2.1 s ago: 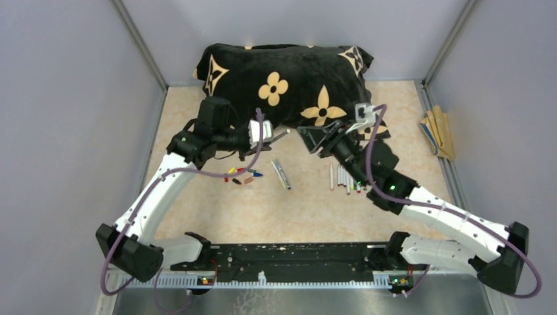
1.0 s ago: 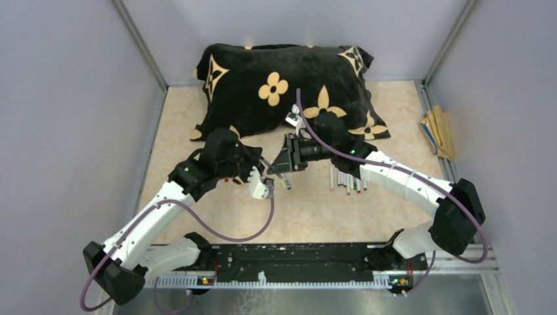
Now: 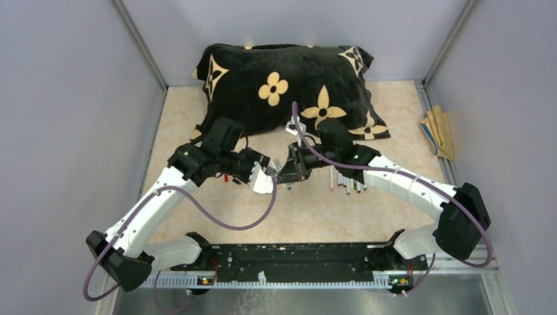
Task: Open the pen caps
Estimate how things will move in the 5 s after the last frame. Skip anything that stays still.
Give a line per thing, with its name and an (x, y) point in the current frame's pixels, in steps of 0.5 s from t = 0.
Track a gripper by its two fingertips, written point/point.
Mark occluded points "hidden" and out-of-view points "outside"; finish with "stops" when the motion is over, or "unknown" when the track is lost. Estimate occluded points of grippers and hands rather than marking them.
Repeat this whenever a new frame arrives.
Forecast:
grey marker body: (278, 172) (279, 176) (279, 176) (284, 177) (291, 179) (298, 182) hidden hidden hidden hidden (327, 177)
robot's left gripper: (268, 162)/(264, 175) (264, 166)/(263, 170) (263, 169)/(262, 170) (263, 169)/(262, 169) (263, 167)/(262, 168) (237, 152)/(236, 152) (242, 164)/(242, 165) (242, 175)/(243, 179) (243, 160)/(247, 178) (243, 146)/(249, 167) (239, 147)/(248, 166)
robot's right gripper: (275, 181)/(275, 181) (275, 183)/(275, 183) (271, 179)/(273, 178) (270, 178)/(272, 177) (273, 179)/(273, 179) (296, 182)/(296, 182) (322, 174)/(322, 174) (326, 167)/(326, 167) (324, 171)/(324, 171) (322, 174)/(328, 174) (321, 168)/(322, 168)

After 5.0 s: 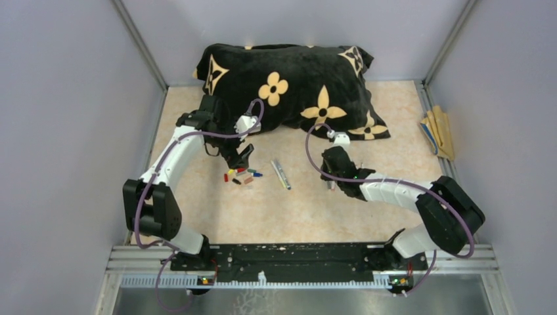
white marker with blue end: (283, 174) (283, 174) (283, 174) (289, 173) (291, 170) (278, 185) (275, 184) (276, 179) stops
translucent marker cap: (277, 163) (277, 163) (277, 163) (282, 161) (284, 160) (268, 178) hidden hidden hidden hidden hidden
robot's left gripper: (239, 147)/(248, 166) (233, 138)/(244, 156) (223, 136)/(236, 152) (223, 134)/(235, 151) (238, 155)/(241, 179) (259, 160)/(252, 185) (260, 173)/(258, 177) (258, 172)/(258, 174) (261, 161)/(256, 182) (259, 166)/(256, 179) (257, 171)/(256, 173)
robot's right gripper: (321, 168)/(322, 168) (286, 169)/(290, 168) (282, 174)/(285, 173) (289, 174)/(289, 174) (287, 166)/(287, 166) (272, 182)/(272, 182) (266, 181)/(266, 181) stops

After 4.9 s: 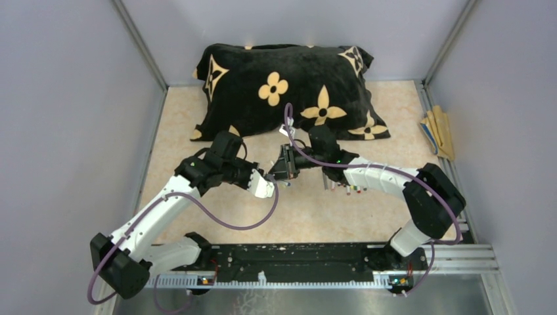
white marker with blue end: (278, 179) (283, 176) (288, 178) (295, 185) (301, 191) hidden hidden (321, 180) stops
slim white pen with yellow tip: (278, 174) (278, 174) (278, 174) (278, 174) (278, 174) (278, 174) (278, 174) (278, 174) (278, 174) (278, 171) (280, 154)
pale yellow pen cap: (284, 184) (284, 184) (284, 184) (284, 184) (284, 184) (284, 184) (284, 184) (284, 184) (284, 184) (284, 182) (283, 169)
robot's left gripper: (257, 171)/(256, 173) (262, 167)/(261, 170) (269, 162)/(268, 164) (267, 156)/(266, 159) (211, 152)/(211, 154) (239, 167)/(239, 169) (248, 176)/(248, 179) (247, 177)/(248, 186) (243, 148)/(250, 170) (218, 135)/(233, 152) (205, 135)/(222, 147)
robot's right gripper: (265, 179)/(265, 179) (272, 177)/(272, 177) (279, 172)/(279, 172) (281, 171)/(281, 170) (295, 192)/(295, 192) (309, 167)/(310, 167) (312, 171)/(316, 171) (316, 174)/(318, 174) (311, 165)/(319, 165) (270, 170)/(279, 167) (275, 171)/(275, 171)

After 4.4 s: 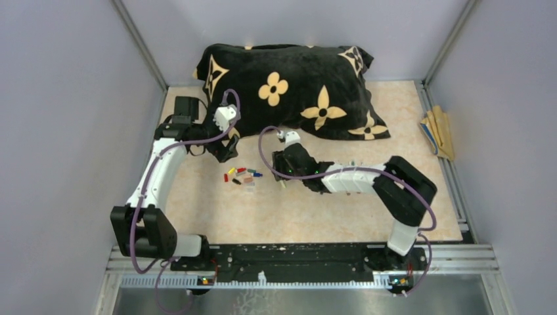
slim white pen with yellow tip: (278, 174) (280, 157) (282, 140) (274, 135) (267, 136) (262, 141) (261, 151) (267, 164) (270, 167) (273, 170) (276, 174)
pale yellow pen cap: (284, 184) (283, 171) (283, 158) (273, 154) (265, 154) hidden hidden hidden hidden hidden hidden
robot's left gripper: (222, 135)/(236, 154) (203, 134)/(221, 147) (227, 149)/(239, 160) (262, 154)/(266, 165) (268, 155)/(269, 160) (265, 155)/(265, 155) (251, 159)/(251, 161) (252, 161)/(251, 163) (253, 162)/(252, 163) (257, 159)/(253, 171) (258, 163)/(253, 177)
robot's right gripper: (273, 170)/(283, 167) (275, 171)/(276, 171) (285, 148)/(285, 148) (275, 134)/(275, 134) (265, 134)/(265, 134) (264, 133)/(272, 135) (275, 127)/(283, 129) (262, 165)/(269, 166) (257, 175)/(260, 175) (258, 175)/(259, 175) (269, 182)/(269, 181)

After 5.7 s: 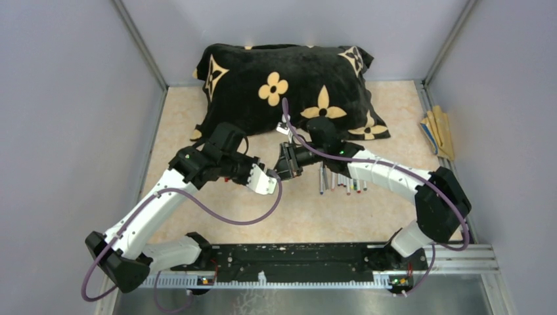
slim white pen with yellow tip: (278, 174) (278, 177) (290, 180) (312, 173) hidden (314, 175) stops
robot's left gripper: (256, 167)/(255, 170) (255, 167)/(254, 170) (233, 155)/(232, 158) (239, 167)/(239, 170) (245, 184)/(245, 187) (245, 187)/(247, 194) (245, 175)/(250, 196) (241, 154)/(250, 175) (229, 148)/(246, 161) (224, 152)/(243, 162) (215, 150)/(236, 157)
robot's right gripper: (267, 181)/(268, 181) (268, 182)/(268, 182) (289, 187)/(290, 187) (310, 178)/(311, 178) (313, 172)/(314, 172) (312, 174)/(313, 174) (311, 175)/(314, 175) (310, 168)/(323, 169) (378, 147)/(403, 157) (396, 157)/(419, 170) (380, 154)/(405, 161)

